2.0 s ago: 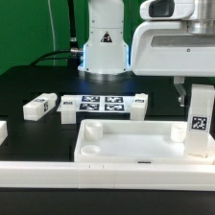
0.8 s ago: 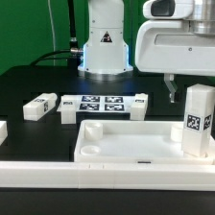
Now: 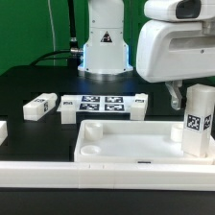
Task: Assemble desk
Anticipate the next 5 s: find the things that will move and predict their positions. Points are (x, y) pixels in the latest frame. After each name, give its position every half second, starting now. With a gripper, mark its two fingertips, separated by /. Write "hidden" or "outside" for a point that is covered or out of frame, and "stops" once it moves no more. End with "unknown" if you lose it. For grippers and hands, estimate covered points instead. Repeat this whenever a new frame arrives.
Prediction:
gripper: (183, 107)/outside (186, 109)/outside (194, 107)/(208, 103) (192, 106)/(210, 105) (190, 105)/(211, 107) (194, 104)/(213, 107) (182, 103)/outside (181, 105)/outside (187, 108)/outside (189, 110)/(213, 102) (196, 108)/(208, 104)

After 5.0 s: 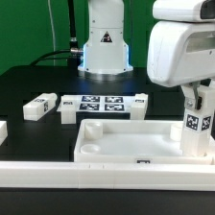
gripper: (196, 108)/(208, 104) (191, 108)/(208, 105) (189, 107)/(210, 106) (188, 105)/(209, 107) (191, 104)/(207, 109) (181, 104)/outside (179, 106)/outside (181, 109)/outside (186, 110)/outside (193, 108)/(209, 106) (190, 108)/(210, 107)

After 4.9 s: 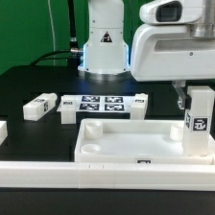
white desk leg: (198, 121) (192, 121) (180, 122) (182, 121) stops
white desk top: (145, 142) (140, 141) (131, 138) (131, 140) stops
gripper: (190, 108)/(210, 107) (185, 107)/(206, 109) (173, 107)/(193, 110) (161, 91)/(205, 95) (160, 87)/(204, 91) (154, 88)/(195, 90) (144, 90)/(182, 93) (133, 96)/(167, 99) (119, 98)/(152, 100) (115, 98)/(147, 101) (113, 96)/(144, 100)

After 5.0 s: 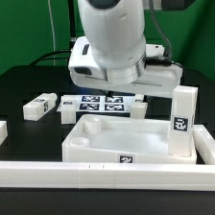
white desk leg: (139, 107) (139, 107) (139, 107) (139, 107) hidden hidden hidden hidden hidden (135, 72) (133, 70)
gripper: (113, 96)/(144, 100) (115, 99)/(146, 103) (115, 102)/(146, 105) (121, 104)/(152, 105) (119, 105)/(149, 107) (121, 110)/(151, 111) (129, 111)/(142, 111) (125, 96)/(139, 96) (126, 88)/(140, 88) (125, 75)/(141, 74) (126, 78)/(142, 77)

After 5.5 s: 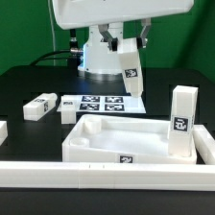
white desk leg: (131, 68) (124, 85) (118, 86) (101, 94) (88, 95) (82, 96) (81, 97) (80, 100) (79, 105) (79, 109) (79, 110)
gripper: (118, 51)/(137, 49) (113, 58)/(132, 57) (107, 60)/(126, 59) (85, 67)/(104, 67) (79, 68)/(97, 69) (72, 67)/(91, 68) (71, 68)/(90, 69) (70, 72)/(89, 72) (69, 73)/(88, 74) (69, 79)/(88, 80) (70, 81)/(89, 83)

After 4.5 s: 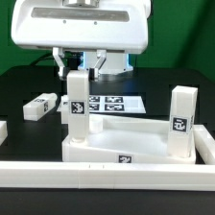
white desk leg: (79, 109) (79, 110) (79, 111) (79, 111) (79, 111) (77, 111) stops
gripper: (69, 79)/(88, 80) (70, 81)/(89, 83) (60, 81)/(99, 83) (56, 69)/(99, 70) (58, 73)/(101, 74) (63, 81)/(106, 79) (62, 85)/(104, 83) (56, 88)/(99, 87) (55, 93)/(91, 92) (64, 92)/(83, 92) (67, 92)/(85, 92)

